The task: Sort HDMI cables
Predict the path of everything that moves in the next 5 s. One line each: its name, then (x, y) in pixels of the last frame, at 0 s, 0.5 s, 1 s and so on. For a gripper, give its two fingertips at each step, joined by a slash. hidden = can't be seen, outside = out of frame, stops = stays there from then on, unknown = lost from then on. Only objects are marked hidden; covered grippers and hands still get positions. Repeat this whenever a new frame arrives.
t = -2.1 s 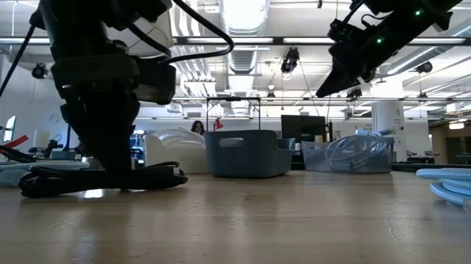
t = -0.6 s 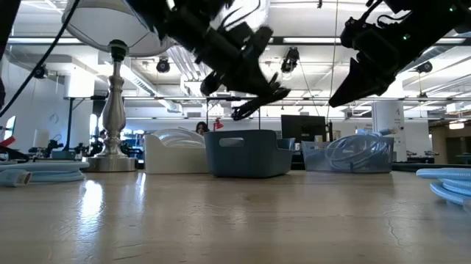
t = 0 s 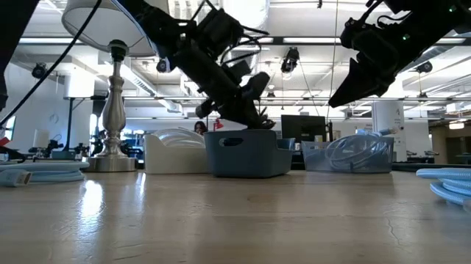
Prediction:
light blue coiled cable: (40, 173) (40, 173) (40, 173) (40, 173) (40, 173) (40, 173) (40, 173) (40, 173) (40, 173) (39, 173) (85, 157)
robot's left gripper: (255, 125)/(258, 124) (252, 134)/(255, 133) (246, 143)/(249, 143) (244, 144)/(250, 143) (262, 115)/(268, 111) (276, 80)/(281, 73) (244, 98)/(249, 91) (135, 108)/(140, 109) (87, 137)/(92, 141) (67, 174)/(76, 178) (109, 165)/(109, 165)
robot's right gripper: (331, 104)/(332, 105) (331, 104)/(331, 105) (329, 102)/(330, 103) (329, 102)/(330, 103) (330, 102)/(330, 103) (322, 93)/(323, 94) (311, 80)/(311, 81) (303, 79)/(306, 80) (300, 73)/(302, 74) stops

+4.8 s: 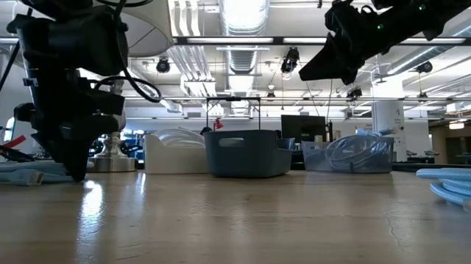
light blue coiled cable: (38, 173) (155, 132) (207, 67) (241, 40) (251, 45) (261, 46) (272, 46) (280, 49) (282, 60) (323, 65) (339, 77)
dark grey plastic bin: (249, 154) (249, 154) (271, 154) (276, 154) stops
robot's left gripper: (74, 178)/(79, 181) (176, 108)/(176, 108) (228, 27)/(228, 26) (246, 13)/(247, 13) (255, 29)/(255, 29) (279, 45)/(279, 45) (279, 48)/(280, 48) (280, 48)/(282, 48) (272, 59)/(278, 59) (266, 69)/(275, 65) (265, 70)/(276, 63)
robot's right gripper: (301, 75)/(302, 78) (315, 85)/(315, 89) (318, 75)/(315, 84) (302, 81)/(297, 87) (288, 41)/(283, 49) (291, 28)/(284, 38) (287, 20)/(283, 27) (286, 26)/(286, 26) (284, 45)/(284, 45) (333, 62)/(333, 62) (349, 60)/(349, 60)

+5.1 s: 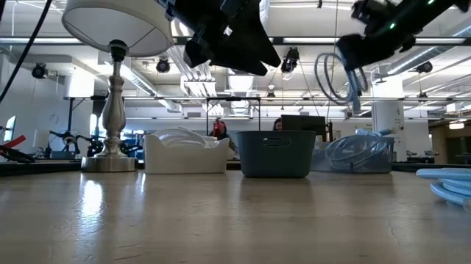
light blue coiled cable: (341, 79) (343, 131) (346, 138) (349, 137) (351, 137) (355, 138) stops
light blue coiled cable: (455, 186) (455, 186) (455, 186) (455, 186) (455, 186) (455, 186) (455, 186) (455, 186) (455, 186) (453, 186) (438, 169)
translucent blue bin: (347, 155) (347, 155) (355, 155) (359, 155) stops
robot's right gripper: (347, 69)/(348, 69) (345, 117)/(346, 116) (346, 126)/(351, 123) (348, 115)/(353, 112) (346, 123)/(350, 120) (355, 132)/(363, 126) (345, 116)/(353, 110) (343, 49)/(345, 58) (439, 112)/(420, 122) outside/(458, 190) (470, 187)/(466, 187)

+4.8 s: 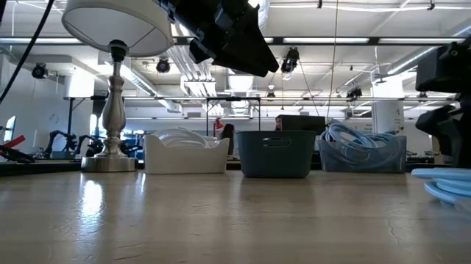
light blue coiled cable: (450, 186) (420, 143) (375, 76) (369, 87) (371, 108) (373, 126) (374, 129) (374, 128) (373, 131) (372, 137) (372, 136)
robot's right gripper: outside/(465, 197) (413, 142)/(411, 142) (372, 58)/(373, 58) (383, 76)/(385, 75) (389, 101)/(391, 100) (392, 114)/(394, 113) (394, 117)/(396, 115) (391, 112)/(399, 106) (386, 107)/(397, 99) (389, 120)/(398, 114) (367, 110)/(373, 105)

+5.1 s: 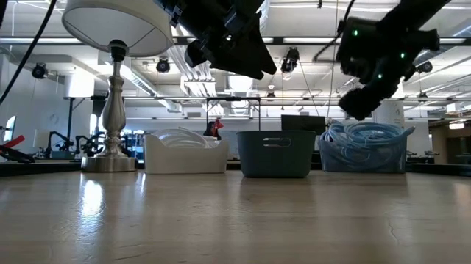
black coiled cable: hidden hidden hidden hidden hidden hidden hidden hidden hidden (423, 121) (332, 103)
robot's left gripper: (261, 75)/(272, 70) (259, 78)/(270, 73) (246, 104)/(257, 101) (279, 79)/(283, 68) stops
robot's right gripper: (361, 111)/(366, 106) (358, 118)/(362, 119) (443, 117)/(444, 121) outside outside outside outside outside outside (417, 113)/(417, 114) (307, 57)/(307, 58)

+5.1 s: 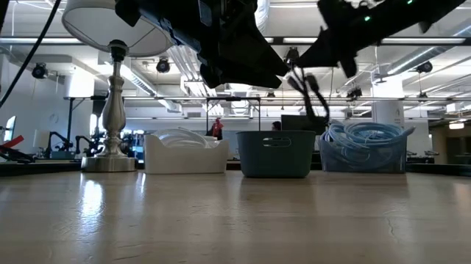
black coiled cable: (309, 99) (281, 129) (274, 138) hidden hidden hidden hidden hidden hidden hidden hidden
black cable with red strap: hidden hidden hidden hidden hidden hidden hidden hidden hidden (85, 131) (229, 112)
robot's left gripper: (279, 82)/(285, 71) (279, 81)/(285, 70) (278, 76)/(284, 63) (267, 80)/(271, 64) (103, 124)/(102, 115) outside outside outside outside (133, 119)/(134, 119) (262, 89)/(263, 87)
robot's right gripper: (298, 64)/(298, 64) (271, 103)/(272, 103) (265, 115)/(265, 115) (269, 119)/(272, 121) (268, 102)/(271, 106) (294, 62)/(294, 69) (324, 78)/(322, 84) (325, 80)/(323, 85) (325, 79)/(324, 85) (329, 80)/(328, 87) (377, 96)/(373, 104)

